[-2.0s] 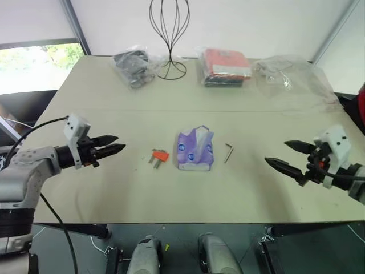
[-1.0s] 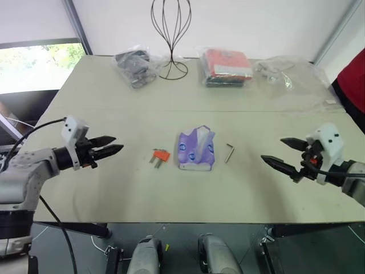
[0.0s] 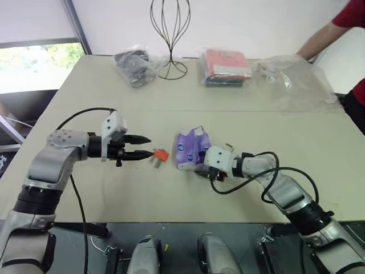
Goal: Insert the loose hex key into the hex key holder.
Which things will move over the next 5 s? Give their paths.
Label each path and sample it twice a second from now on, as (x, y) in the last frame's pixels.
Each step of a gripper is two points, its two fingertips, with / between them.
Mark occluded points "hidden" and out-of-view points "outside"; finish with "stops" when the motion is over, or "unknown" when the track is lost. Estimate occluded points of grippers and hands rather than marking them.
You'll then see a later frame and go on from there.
purple tissue pack: (194, 150) (226, 147) (268, 143) (301, 140) stops
orange hex key holder: (160, 156) (160, 156) (160, 156) (160, 156) (160, 156) (160, 156) (160, 156) (157, 156) (181, 126) (185, 99) (182, 102)
left gripper: (151, 141)/(154, 154) (153, 139)/(157, 151) (155, 136)/(159, 149) (156, 135)/(161, 147) (144, 132)/(149, 143) (132, 139)/(136, 151) (125, 144)/(129, 156) (127, 143)/(131, 155) (133, 126)/(138, 136) (170, 92)/(173, 101) (181, 92)/(185, 104)
right gripper: (199, 153)/(193, 170) (230, 149)/(224, 160) (268, 140)/(261, 150) (300, 131)/(294, 141) (256, 115)/(237, 138) (200, 136)/(188, 157) (173, 145)/(163, 166) (165, 152)/(159, 162) (187, 120)/(187, 131) (191, 90)/(192, 103) (188, 94)/(189, 107)

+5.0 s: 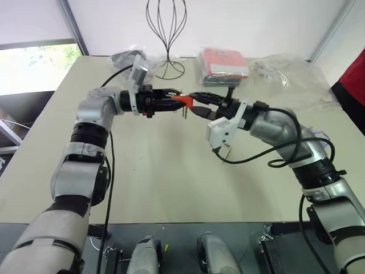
purple tissue pack: (303, 141) (303, 141) (303, 141) (303, 141) (303, 141) (303, 141) (299, 140) (295, 138) stops
orange hex key holder: (182, 102) (182, 103) (181, 103) (173, 124) (182, 127) (183, 130) (183, 130) (183, 131) (183, 132) (184, 127) (187, 115)
silver hex key: (229, 152) (229, 152) (229, 152) (229, 152) (229, 152) (229, 152) (231, 155) (233, 155) (234, 155) (231, 140) (225, 102)
left gripper: (181, 92)/(185, 104) (185, 98)/(189, 103) (183, 98)/(188, 104) (173, 120)/(177, 126) (181, 123)/(186, 129) (182, 125)/(187, 131) (182, 125)/(188, 131) (183, 126)/(188, 132) (183, 127)/(187, 133) (184, 123)/(189, 129) (188, 110)/(192, 116)
right gripper: (188, 94)/(189, 107) (189, 95)/(189, 108) (189, 98)/(190, 127) (232, 108)/(213, 126) (238, 132)/(218, 136) (237, 146)/(217, 151) (234, 151)/(229, 152) (232, 151)/(227, 153) (228, 151)/(224, 152) (219, 137)/(216, 138) (219, 96)/(216, 97)

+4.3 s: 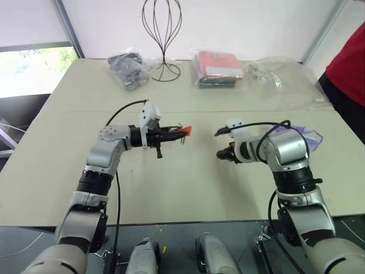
orange hex key holder: (182, 132) (186, 120) (189, 107) (192, 96) (196, 92) (198, 90) (197, 89) (199, 88) (198, 85) (197, 84) (168, 145)
silver hex key: (233, 155) (228, 117) (222, 79) (216, 50) (210, 57) (208, 62) (210, 63) (211, 65) (209, 75) (206, 84) (173, 148)
left gripper: (182, 128)/(187, 134) (186, 115)/(191, 121) (190, 102)/(195, 108) (193, 90)/(198, 96) (197, 87)/(202, 93) (198, 84)/(204, 91) (198, 84)/(204, 90) (199, 83)/(206, 89) (199, 80)/(204, 86) (197, 79)/(202, 84) (168, 140)/(172, 145)
right gripper: (220, 153)/(216, 155) (219, 112)/(216, 114) (219, 71)/(215, 73) (217, 40)/(213, 42) (212, 48)/(208, 49) (209, 53)/(206, 55) (211, 54)/(208, 56) (214, 55)/(209, 57) (215, 62)/(202, 66) (218, 68)/(196, 77) (216, 126)/(201, 149)

